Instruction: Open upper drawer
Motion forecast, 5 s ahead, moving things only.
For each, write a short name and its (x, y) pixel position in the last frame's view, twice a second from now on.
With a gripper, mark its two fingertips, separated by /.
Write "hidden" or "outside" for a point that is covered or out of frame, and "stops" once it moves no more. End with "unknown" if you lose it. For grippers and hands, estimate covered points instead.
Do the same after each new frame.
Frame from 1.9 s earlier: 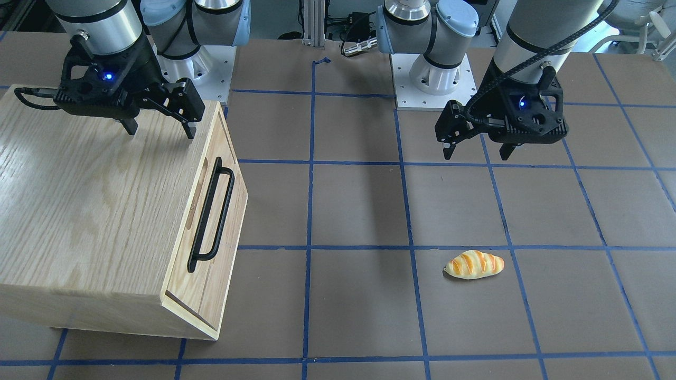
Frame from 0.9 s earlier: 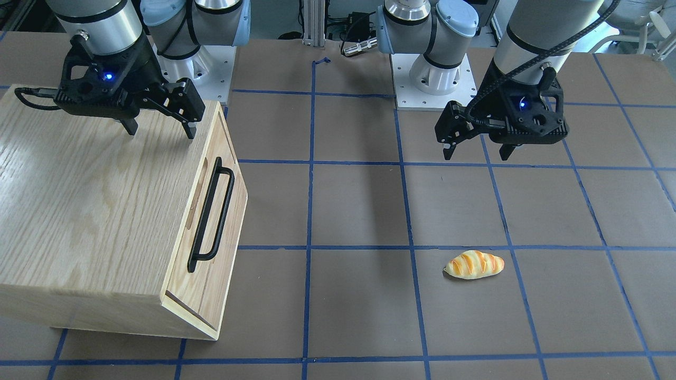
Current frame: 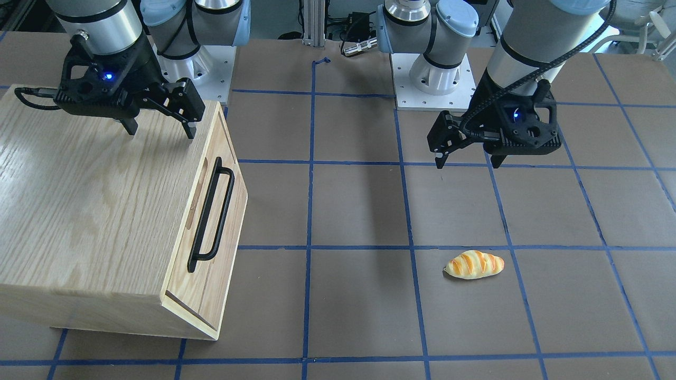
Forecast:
robot's left gripper: (490, 164)/(440, 164) (439, 178)/(388, 177) (381, 191)/(330, 189) (339, 201)/(288, 199) (323, 204)/(271, 201) (305, 203)/(254, 199) (294, 206)/(243, 201) (284, 206)/(232, 200) (278, 205)/(227, 200) (274, 205)/(223, 199) (272, 207)/(221, 201)

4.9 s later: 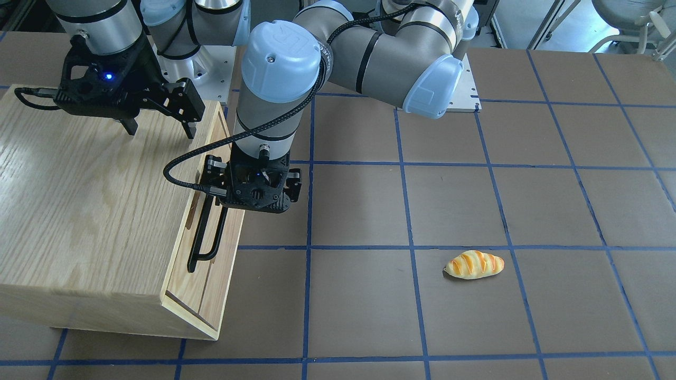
wooden upper drawer with black handle: (127, 218) (129, 218) (131, 218) (134, 218) (143, 218) (153, 218) (162, 218) (174, 219) (188, 220) (199, 220) (211, 220)
robot's left gripper: (272, 206)/(221, 200) (272, 210)/(222, 204) (275, 212)/(225, 207) (284, 215)/(234, 212) (290, 212)/(239, 209) (301, 212)/(250, 210) (310, 213)/(259, 212) (321, 216)/(270, 217) (334, 218)/(284, 221) (346, 221)/(295, 224) (359, 223)/(309, 228)

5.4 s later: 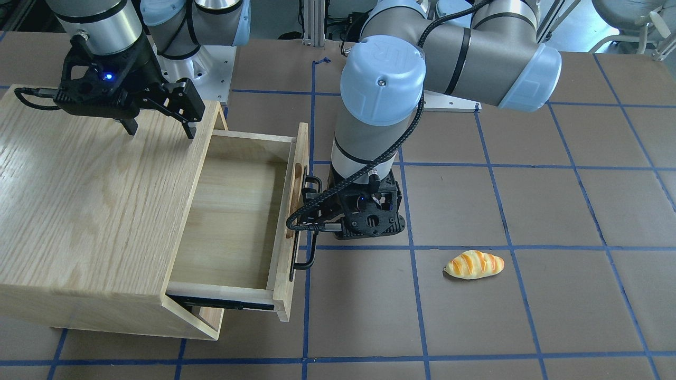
wooden upper drawer with black handle: (220, 220) (220, 220) (220, 220) (220, 220) (220, 220) (221, 220) (222, 220) (223, 220) (227, 220) (233, 221) (235, 221)
robot's left gripper: (369, 223)/(318, 228) (376, 224)/(326, 229) (377, 225)/(326, 229) (367, 221)/(316, 224) (365, 220)/(315, 223) (364, 222)/(315, 225) (362, 220)/(312, 223) (362, 223)/(313, 226) (370, 224)/(321, 228) (375, 223)/(325, 227) (389, 224)/(339, 229)

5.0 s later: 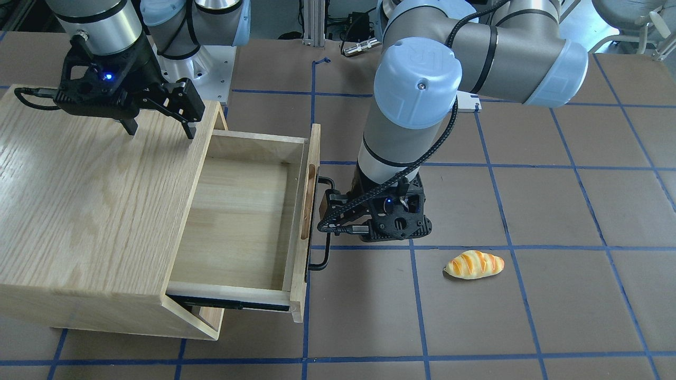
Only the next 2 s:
robot's left gripper: (389, 224)/(339, 229) (407, 205)/(355, 210) (480, 201)/(426, 204) (527, 178)/(474, 179) (525, 165)/(472, 166)

